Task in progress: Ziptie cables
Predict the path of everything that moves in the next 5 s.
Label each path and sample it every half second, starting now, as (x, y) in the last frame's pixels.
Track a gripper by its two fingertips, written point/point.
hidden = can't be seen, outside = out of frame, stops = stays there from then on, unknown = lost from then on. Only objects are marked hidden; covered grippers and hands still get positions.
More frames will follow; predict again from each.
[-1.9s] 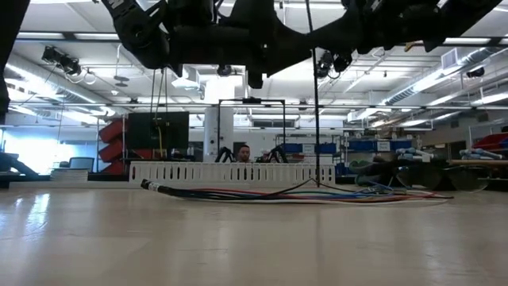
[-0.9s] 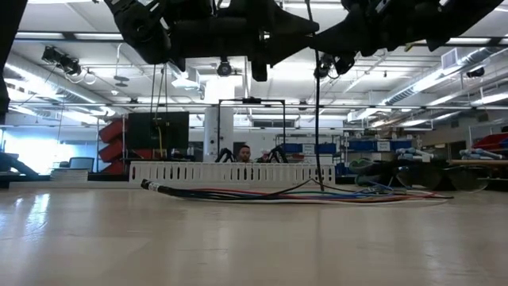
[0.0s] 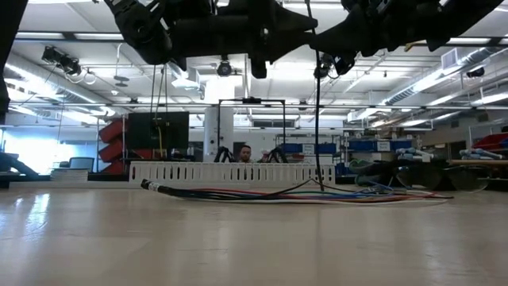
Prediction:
black zip tie: (318, 92) (322, 96) (323, 103) (291, 99) (271, 91) (261, 108) (249, 135) (250, 148) (248, 149) (250, 167) (240, 177)
robot's left gripper: (313, 35)/(317, 24) (315, 26)/(315, 26) (311, 43)/(311, 43) (286, 52)/(286, 52) (273, 11)/(273, 11) (265, 42)/(265, 42) (251, 73)/(251, 73) (260, 99)/(260, 99) (263, 88)/(263, 88) (268, 114)/(268, 114) (250, 132)/(250, 132)
robot's right gripper: (310, 40)/(310, 40) (309, 38)/(308, 39) (310, 29)/(304, 43) outside/(323, 17) (325, 27)/(321, 42) (324, 28)/(321, 42) (324, 26)/(320, 40) (333, 25)/(324, 42) (330, 54)/(318, 71) (323, 76)/(311, 92) (347, 65)/(326, 79)

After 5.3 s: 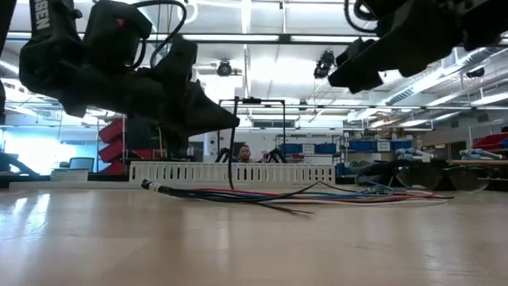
black zip tie: (231, 181) (244, 199) (251, 203) (254, 203) (258, 203) (259, 203) (251, 203) (241, 201) (237, 201) (237, 202) (254, 186)
robot's left gripper: (239, 124)/(239, 124) (243, 164)/(243, 164) (231, 155)/(231, 155) (224, 149)/(224, 149) (228, 143)/(228, 143) (227, 148)/(227, 148) (226, 148)/(226, 148) (227, 148)/(227, 148) (227, 149)/(227, 149) (232, 151)/(232, 151) (259, 129)/(259, 129)
robot's right gripper: (353, 64)/(329, 78) (377, 149)/(344, 146) (343, 192)/(313, 175) (358, 203)/(323, 185) (367, 212)/(330, 192) (377, 224)/(338, 204) (382, 223)/(343, 203) (335, 209)/(317, 195) (309, 185)/(308, 185) (291, 127)/(291, 127) (282, 96)/(282, 96)

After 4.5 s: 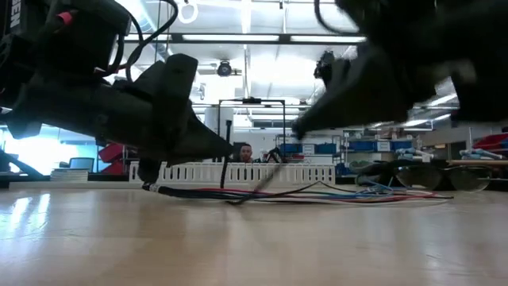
black zip tie: (237, 202) (254, 186) (265, 175) (265, 172) (265, 169) (265, 167) (265, 166) (265, 165) (266, 162) (265, 157) (261, 156)
robot's left gripper: (232, 151)/(232, 151) (259, 129)/(259, 129) (271, 116)/(271, 116) (272, 119)/(272, 119) (274, 115)/(274, 115) (274, 116)/(274, 116) (274, 116)/(274, 116) (273, 118)/(273, 117) (272, 120)/(273, 116) (274, 119)/(277, 112) (292, 122)/(293, 121)
robot's right gripper: (291, 127)/(291, 127) (282, 96)/(282, 96) (280, 102)/(280, 102) (278, 100)/(278, 100) (277, 100)/(277, 100) (274, 100)/(274, 100) (273, 97)/(273, 97) (271, 93)/(271, 93) stops

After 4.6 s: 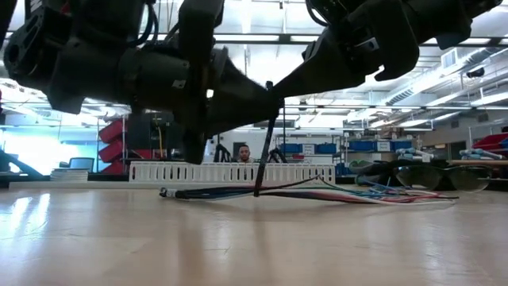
black zip tie: (264, 156) (260, 156) (256, 155) (254, 152) (259, 143) (263, 133) (267, 121) (269, 116) (270, 116) (270, 118) (268, 122)
multicolored cable bundle: (306, 195) (306, 195) (306, 196) (308, 195) (317, 187) (321, 179) (324, 169) (325, 165) (325, 165) (326, 167) (326, 169)
robot's left gripper: (280, 111)/(283, 104) (292, 122)/(293, 122) (292, 121)/(292, 121) (289, 123)/(289, 123) (286, 119)/(286, 119) (289, 105)/(289, 105) (292, 94)/(292, 94) (294, 84)/(294, 84) (294, 84)/(294, 84) (293, 91)/(293, 91) (289, 98)/(289, 98)
robot's right gripper: (271, 91)/(271, 91) (272, 94)/(272, 94) (268, 85)/(267, 85) (273, 55)/(273, 59) (300, 88)/(302, 89) (306, 89)/(303, 92) (303, 78)/(299, 84) (298, 69)/(294, 75) (284, 47)/(282, 56) (274, 38)/(275, 47) (270, 24)/(270, 37)

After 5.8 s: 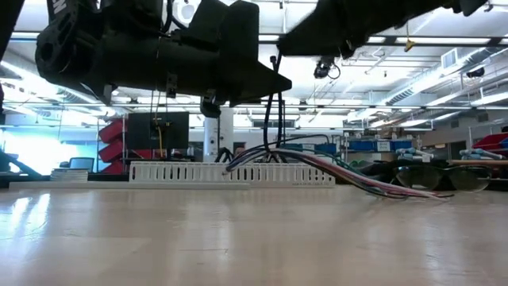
black zip tie: (268, 113) (270, 108) (272, 104) (274, 101) (277, 101) (276, 102) (270, 100) stops
multicolored cable bundle: (325, 163) (326, 158) (328, 154) (329, 152) (332, 152) (333, 153) (329, 152) stops
robot's left gripper: (290, 84)/(290, 84) (292, 78)/(292, 78) (293, 76)/(293, 76) (295, 70)/(295, 70) (296, 69)/(296, 69) (296, 71)/(296, 71) (297, 69)/(297, 69) stops
robot's right gripper: (277, 42)/(281, 48) (275, 33)/(278, 40) (274, 28)/(275, 34) (274, 37)/(275, 42) (272, 40)/(272, 45) (263, 54)/(264, 57) (268, 52)/(268, 53) (274, 53)/(274, 53) (275, 56)/(275, 56) (277, 61)/(277, 61) (278, 63)/(278, 63)

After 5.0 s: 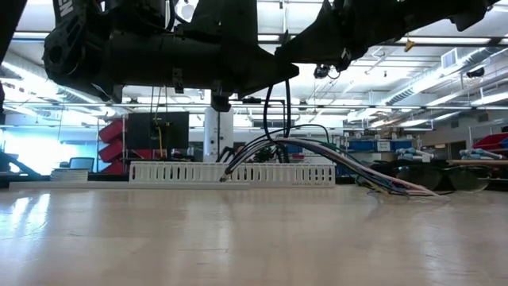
black zip tie: (268, 99) (268, 101) (269, 101) (270, 101) (272, 100) (273, 93) (272, 89) (272, 87) (266, 86) (262, 88) (257, 84)
multicolored cable bundle: (325, 151) (323, 153) (322, 153) (323, 153) (328, 152) (331, 147) (330, 143) (333, 142) (328, 141) (321, 143) (321, 141)
robot's left gripper: (298, 68)/(298, 68) (296, 70)/(299, 67) (296, 70)/(299, 68) (296, 70)/(299, 67) (296, 70)/(299, 68) (305, 58)/(307, 54) (304, 57)/(306, 54) (304, 57)/(304, 57) (300, 65)/(300, 65) (290, 68)/(290, 68) (292, 64)/(292, 64)
robot's right gripper: (278, 63)/(278, 63) (278, 63)/(278, 63) (279, 67)/(279, 67) (279, 67)/(279, 67) (281, 72)/(281, 72) (275, 55)/(275, 55) (277, 48)/(277, 48) (275, 42)/(275, 42) (274, 36)/(274, 36) (278, 45)/(278, 45) (269, 33)/(269, 33)

